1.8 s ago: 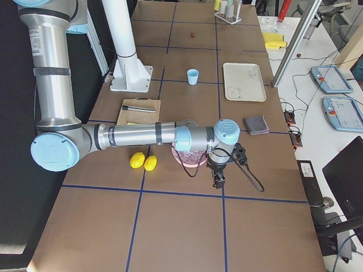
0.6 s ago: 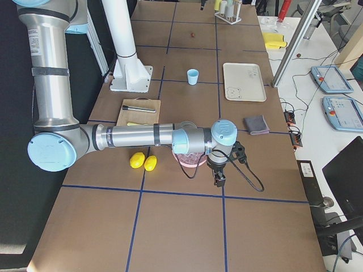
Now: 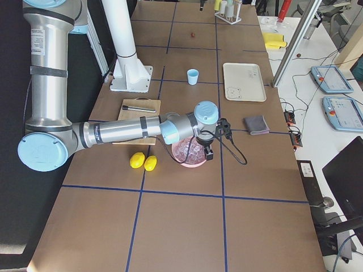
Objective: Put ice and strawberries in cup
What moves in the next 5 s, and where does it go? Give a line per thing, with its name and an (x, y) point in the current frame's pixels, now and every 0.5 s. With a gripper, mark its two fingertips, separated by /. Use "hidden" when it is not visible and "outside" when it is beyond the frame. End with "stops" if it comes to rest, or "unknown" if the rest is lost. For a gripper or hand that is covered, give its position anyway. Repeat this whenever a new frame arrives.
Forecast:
clear ice cube: (192, 153) hidden hidden (192, 153) hidden hidden hidden hidden (193, 144) (197, 130) (201, 116)
robot's right gripper: (201, 141)/(207, 158) (188, 143)/(193, 157) (185, 141)/(194, 153) (185, 141)/(194, 152) (183, 145)/(191, 156) (182, 147)/(190, 157) (183, 148)/(190, 157) (185, 151)/(188, 155) (184, 147)/(187, 151) (184, 140)/(187, 143) (196, 113)/(198, 117)

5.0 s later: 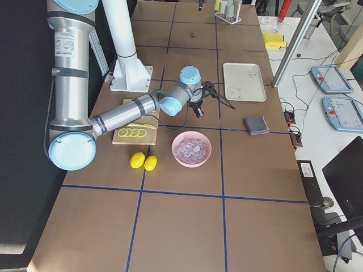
clear ice cube: (201, 116) (199, 89) (197, 71) hidden hidden hidden hidden hidden hidden hidden hidden
robot's right gripper: (196, 113)/(198, 116) (196, 78)/(197, 81) (196, 68)/(197, 71) (193, 70)/(194, 73) (192, 66)/(194, 73) (199, 70)/(201, 78) (207, 88)/(208, 98) (205, 115)/(206, 126) (194, 134)/(194, 145) (190, 140)/(188, 152) (191, 139)/(190, 150)

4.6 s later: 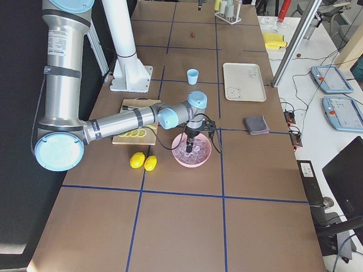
clear ice cube: hidden hidden hidden (191, 149) (191, 149) (191, 149) (191, 142) (193, 127) (195, 102) (195, 77) (192, 69)
robot's right gripper: (190, 140)/(188, 152) (191, 139)/(190, 150) (191, 139)/(190, 149) (191, 141)/(191, 149) (190, 143)/(190, 149) (190, 144)/(190, 149) (190, 143)/(189, 146) (190, 130)/(189, 133) (198, 96)/(198, 99) (197, 70)/(196, 73) (195, 67)/(194, 69)

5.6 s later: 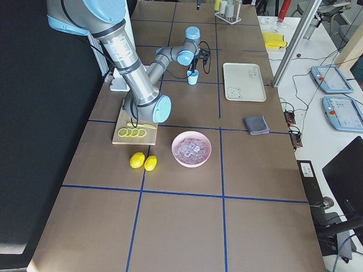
clear ice cube: (199, 152) (199, 152) (199, 152) (199, 152) (199, 152) (199, 152) (199, 152) (199, 152) (199, 152) (199, 149) (199, 138)
robot's right gripper: (194, 70)/(193, 72) (196, 66)/(193, 73) (207, 78)/(202, 90) (208, 106)/(205, 119) (201, 128)/(202, 141) (199, 140)/(200, 152) (198, 145)/(198, 156) (198, 144)/(198, 155) (199, 146)/(198, 153) (199, 146)/(198, 151) (199, 136)/(199, 141)

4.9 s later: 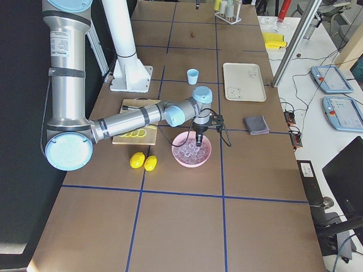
clear ice cube: (199, 146) (200, 115) (200, 92) (197, 85) (193, 77) hidden hidden hidden hidden hidden hidden
robot's left gripper: (196, 6)/(196, 10) (196, 6)/(196, 10) (196, 6)/(196, 10) (196, 6)/(196, 10) (196, 6)/(196, 10) (196, 6)/(196, 10) (196, 7)/(196, 12) (195, 18)/(195, 25) (193, 28)/(192, 35) (194, 31)/(192, 37) (194, 32)/(192, 38)
robot's right gripper: (199, 141)/(199, 145) (203, 114)/(203, 119) (201, 81)/(200, 85) (196, 70)/(195, 74) (196, 70)/(195, 73) (195, 69)/(194, 74) (198, 63)/(194, 73) (203, 77)/(199, 89) (205, 87)/(202, 99) stops

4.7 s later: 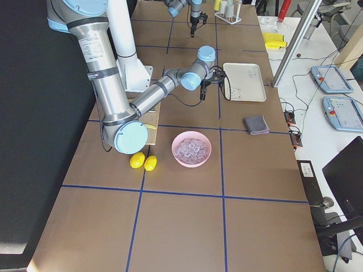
red strawberry: (193, 35) (193, 35) (192, 35) (192, 34) (192, 37) (194, 45) (196, 54) (195, 60) (193, 65) (193, 68) hidden
robot's left gripper: (194, 32)/(192, 38) (194, 32)/(191, 38) (193, 32)/(191, 38) (192, 34)/(192, 37) (192, 32)/(191, 33) (194, 38)/(195, 39) (194, 54)/(195, 55) (194, 62)/(195, 64) (191, 67)/(192, 68) (192, 69)/(192, 70) (192, 69)/(193, 71)
robot's right gripper: (205, 87)/(203, 99) (205, 87)/(203, 99) (205, 87)/(203, 100) (205, 87)/(203, 100) (205, 88)/(202, 101) (205, 94)/(202, 107) (206, 99)/(204, 112) stops

